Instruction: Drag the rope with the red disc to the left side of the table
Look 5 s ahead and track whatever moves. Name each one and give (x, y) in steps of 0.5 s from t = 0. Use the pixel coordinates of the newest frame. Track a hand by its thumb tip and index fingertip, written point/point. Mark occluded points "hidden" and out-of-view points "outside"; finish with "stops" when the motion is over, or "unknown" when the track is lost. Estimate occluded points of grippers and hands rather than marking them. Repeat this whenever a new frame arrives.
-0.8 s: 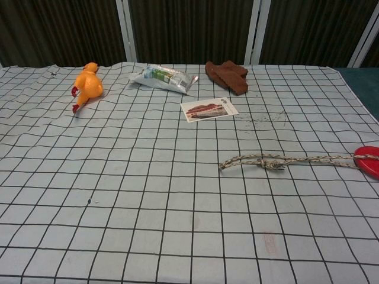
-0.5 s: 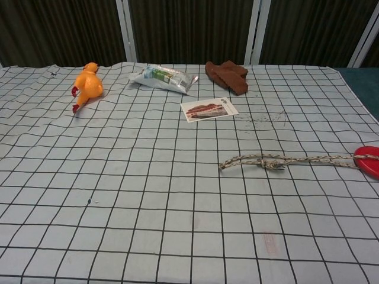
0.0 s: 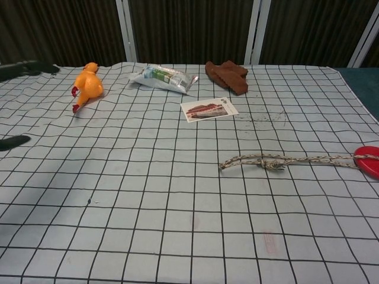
red disc with rope: (335, 162) (335, 162) (335, 162) (335, 162) (335, 162) (335, 162) (326, 160) (237, 154) (102, 154) (27, 161) (10, 164)
five-fingered robot hand: (30, 138)/(59, 70) (185, 175)/(219, 117) (226, 183)/(252, 133) (235, 181)/(251, 142) (236, 176)/(244, 154) (233, 165)/(236, 159) (209, 153)/(211, 147) (110, 131)/(112, 125) outside outside outside

